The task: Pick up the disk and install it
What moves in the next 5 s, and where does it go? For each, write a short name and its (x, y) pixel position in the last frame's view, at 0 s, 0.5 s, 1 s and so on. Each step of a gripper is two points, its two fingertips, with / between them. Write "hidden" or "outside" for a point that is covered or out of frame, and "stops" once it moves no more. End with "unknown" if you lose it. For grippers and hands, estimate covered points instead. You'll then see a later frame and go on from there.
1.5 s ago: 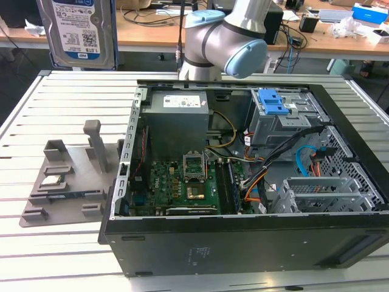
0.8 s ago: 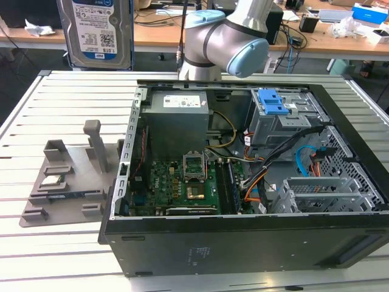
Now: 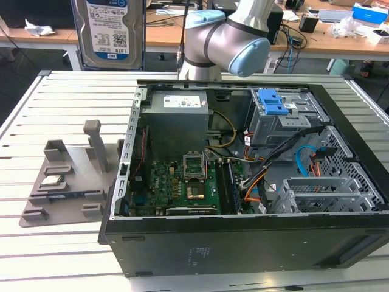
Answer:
hard disk in blue caddy: (110, 26) (120, 26) (129, 26) (138, 26) (148, 26) (158, 26) (168, 26) (182, 26) (198, 26) (218, 26) (226, 26)
black two-finger gripper: (105, 4)/(107, 3) (115, 4)/(117, 3) (125, 5)/(127, 3) (135, 5)/(137, 4) (147, 5)/(147, 4) (157, 6)/(157, 4) (166, 6)/(166, 5) (181, 6)/(181, 5) (198, 7)/(196, 5) (220, 7)/(218, 6) (228, 8)/(226, 6)

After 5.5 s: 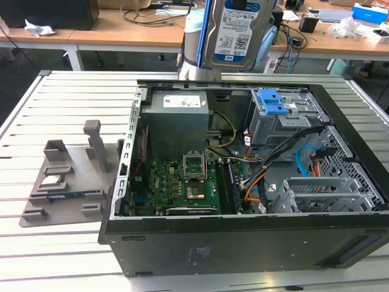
hard disk in blue caddy: (235, 26) (237, 26) (239, 27) (240, 28) (241, 30) (243, 33) (244, 35) (245, 37) (246, 40) (247, 42) (249, 43)
black two-finger gripper: (238, 8)/(236, 7) (240, 8)/(238, 7) (242, 8)/(239, 7) (243, 10)/(241, 9) (245, 12)/(242, 11) (247, 15)/(244, 14) (248, 17)/(245, 16) (249, 19)/(246, 18) (251, 21)/(247, 20) (252, 23)/(249, 22) (253, 25)/(250, 24)

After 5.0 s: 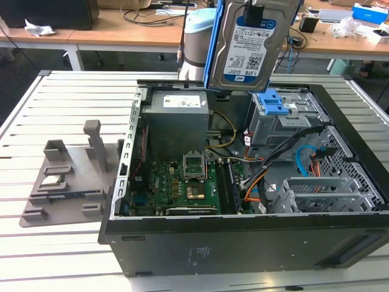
hard disk in blue caddy: (249, 43) (250, 45) (252, 47) (253, 49) (255, 51) (256, 53) (257, 54) (258, 56) (259, 57) (261, 59) (263, 61)
black two-finger gripper: (253, 25)/(250, 24) (254, 27)/(251, 26) (255, 29)/(252, 28) (257, 32)/(253, 30) (258, 34)/(255, 32) (259, 35)/(256, 34) (260, 37)/(257, 36) (261, 39)/(258, 38) (262, 41)/(259, 40) (264, 44)/(260, 42) (265, 47)/(262, 45)

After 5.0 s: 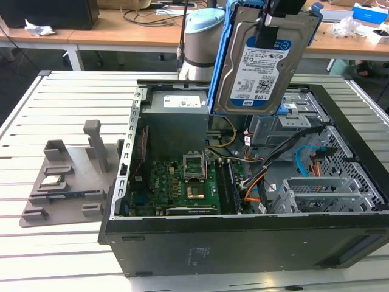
hard disk in blue caddy: (263, 61) (265, 64) (266, 67) (268, 70) (270, 74) (271, 75) (274, 80) (278, 87) (283, 97) (282, 104) (279, 111)
black two-finger gripper: (265, 47)/(262, 45) (267, 50)/(264, 48) (269, 53)/(266, 51) (271, 56)/(267, 54) (272, 60)/(269, 58) (274, 62)/(270, 60) (277, 67)/(273, 65) (281, 75)/(277, 72) (286, 86)/(282, 83) (285, 94)/(281, 90) (282, 102)/(279, 98)

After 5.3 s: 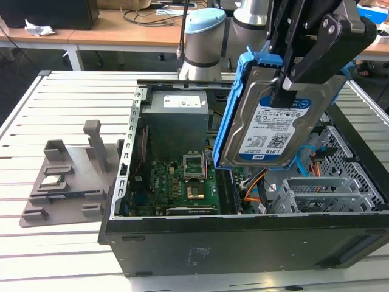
hard disk in blue caddy: (278, 115) (277, 118) (278, 122) (279, 124) (280, 127) (281, 131) (285, 135) (298, 137) (308, 137) (322, 138) (337, 139)
black two-finger gripper: (281, 107)/(277, 103) (280, 111)/(277, 107) (281, 115)/(277, 110) (282, 118)/(278, 113) (283, 121)/(280, 117) (285, 126)/(281, 121) (289, 131)/(285, 125) (302, 134)/(298, 128) (313, 134)/(309, 129) (329, 135)/(325, 130) (346, 136)/(341, 131)

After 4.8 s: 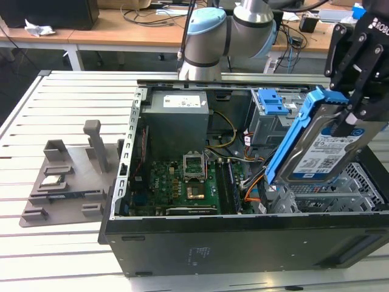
hard disk in blue caddy: (331, 139) (344, 140) (355, 140) (355, 140) (355, 140) (357, 142) (357, 145) (356, 149) (355, 153) (352, 158) (348, 165)
black two-finger gripper: (339, 136)/(334, 130) (354, 137)/(349, 131) (366, 137)/(360, 131) (366, 137)/(360, 131) (366, 137)/(361, 132) (367, 139)/(362, 134) (367, 142)/(361, 137) (366, 146)/(360, 140) (364, 150)/(358, 145) (360, 155)/(355, 150) (355, 162)/(350, 157)

